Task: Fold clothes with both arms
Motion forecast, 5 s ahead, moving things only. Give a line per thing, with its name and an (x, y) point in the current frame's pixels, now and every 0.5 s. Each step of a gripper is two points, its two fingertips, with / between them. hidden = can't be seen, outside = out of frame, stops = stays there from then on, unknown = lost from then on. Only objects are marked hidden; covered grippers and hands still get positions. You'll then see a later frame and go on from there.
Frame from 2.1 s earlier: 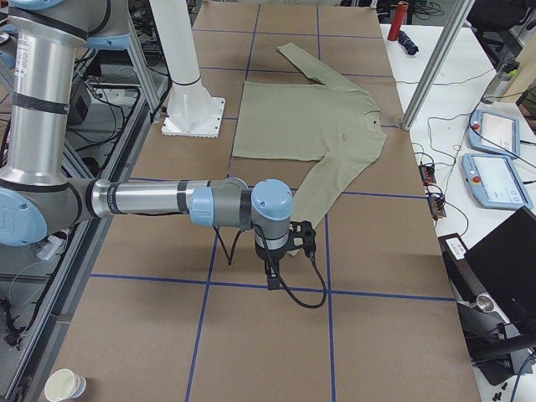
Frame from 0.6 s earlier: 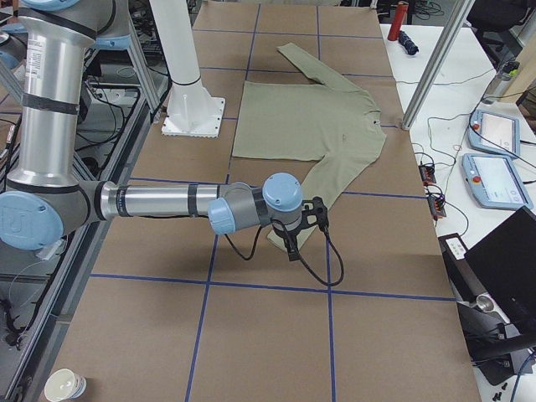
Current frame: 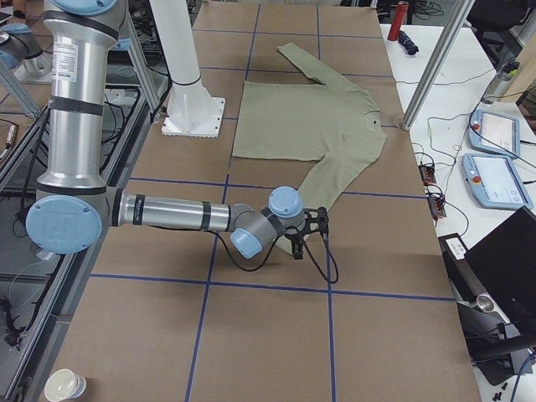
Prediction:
olive green long-sleeve shirt: (310, 130) (310, 130) (310, 130) (310, 130) (310, 129) (310, 129) (310, 125) (310, 122) stops
robot's right gripper: (298, 229)/(300, 253) (297, 235)/(298, 256) (292, 238)/(293, 259) (291, 240)/(291, 259) (293, 244)/(293, 249) (298, 220)/(298, 220) (317, 159)/(317, 159) (337, 113)/(337, 113) (351, 82)/(351, 82) (336, 78)/(336, 78) (334, 70)/(334, 71)

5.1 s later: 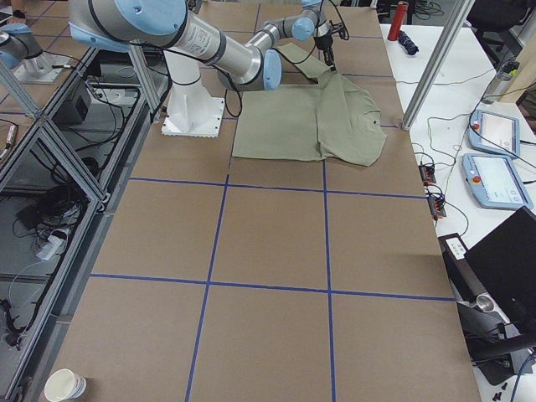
robot's left gripper: outside outside outside (310, 13)/(302, 20) (294, 18)/(285, 25) (286, 31)/(277, 38) (283, 39)/(275, 46) (282, 44)/(274, 50) stops
robot's right gripper: (334, 70)/(334, 71) (334, 60)/(333, 68) (343, 67)/(342, 78) (360, 100)/(362, 113) (363, 132)/(370, 148) (360, 138)/(367, 154) stops

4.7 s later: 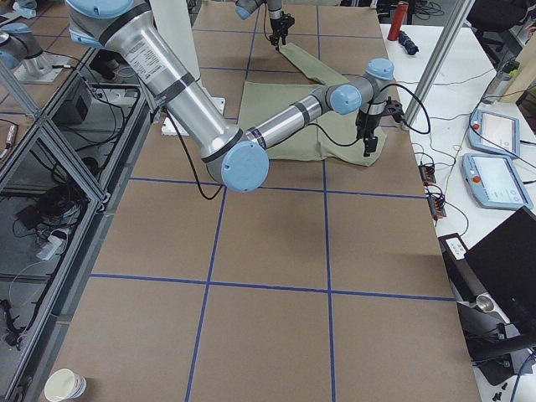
robot's left gripper: (284, 47)/(277, 52) (283, 47)/(277, 52) (281, 50)/(280, 50) (289, 45)/(289, 45) (316, 37)/(316, 37) (340, 42)/(339, 43) (340, 73)/(340, 74) (327, 106)/(327, 106) (324, 116)/(323, 119) (331, 100)/(324, 108) (351, 64)/(342, 72)
robot's right gripper: (359, 140)/(366, 156) (359, 140)/(366, 156) (359, 140)/(366, 156) (359, 145)/(366, 162) (364, 159)/(374, 177) (365, 163)/(375, 181) (366, 162)/(375, 180) (366, 163)/(375, 180) (365, 163)/(374, 180) (361, 156)/(370, 173) (355, 134)/(360, 148)

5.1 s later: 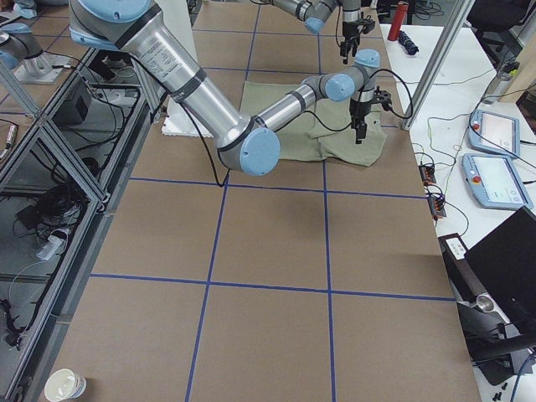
robot's left gripper: (353, 59)/(344, 66) (354, 44)/(345, 49) (353, 43)/(344, 48) (353, 43)/(344, 48) (353, 43)/(344, 48) (353, 42)/(344, 48) (353, 42)/(345, 48) (354, 42)/(345, 47) (354, 42)/(345, 47) (353, 41)/(345, 47) (348, 41)/(341, 47)
robot's right gripper: (353, 129)/(357, 143) (337, 114)/(339, 124) (326, 117)/(328, 124) (326, 116)/(329, 123) (324, 118)/(326, 124) (323, 121)/(325, 126) (324, 123)/(325, 124) (332, 125)/(332, 125) (338, 138)/(338, 138) (340, 143)/(342, 144) (339, 133)/(347, 143)

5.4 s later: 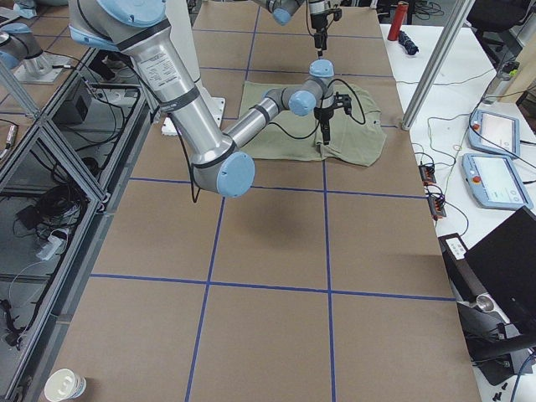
robot's left gripper: (324, 53)/(319, 59) (285, 61)/(284, 65) (261, 71)/(263, 75) (253, 79)/(255, 84) (249, 82)/(251, 87) (249, 84)/(250, 88) (248, 86)/(249, 89) (247, 88)/(248, 88) (245, 86)/(245, 86) stops
robot's right gripper: (323, 130)/(326, 144) (287, 124)/(282, 142) (271, 126)/(264, 144) (270, 127)/(263, 145) (270, 126)/(263, 145) (270, 125)/(263, 144) (270, 125)/(263, 144) (269, 126)/(262, 145) (262, 126)/(251, 143) (250, 133)/(237, 147) (243, 131)/(232, 147)

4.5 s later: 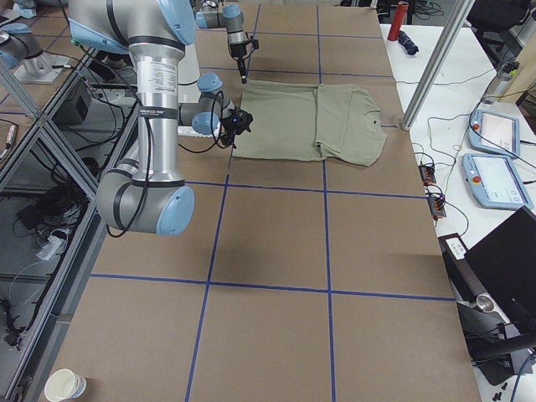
robot's left gripper: (244, 86)/(245, 86) (244, 86)/(244, 86) (244, 86)/(244, 86) (244, 86)/(244, 86) (244, 86)/(244, 86) (244, 86)/(244, 86) (244, 85)/(244, 86) (239, 77)/(239, 77) (237, 48)/(237, 48) (276, 59)/(276, 59) (317, 57)/(317, 57)
robot's right gripper: (249, 133)/(236, 148) (243, 131)/(231, 147) (242, 138)/(231, 154) (241, 144)/(231, 159) (240, 145)/(231, 159) (239, 147)/(233, 157) (237, 152)/(237, 153) (236, 142)/(236, 142) (230, 118)/(230, 119) (260, 117)/(259, 118) (304, 121)/(304, 122)

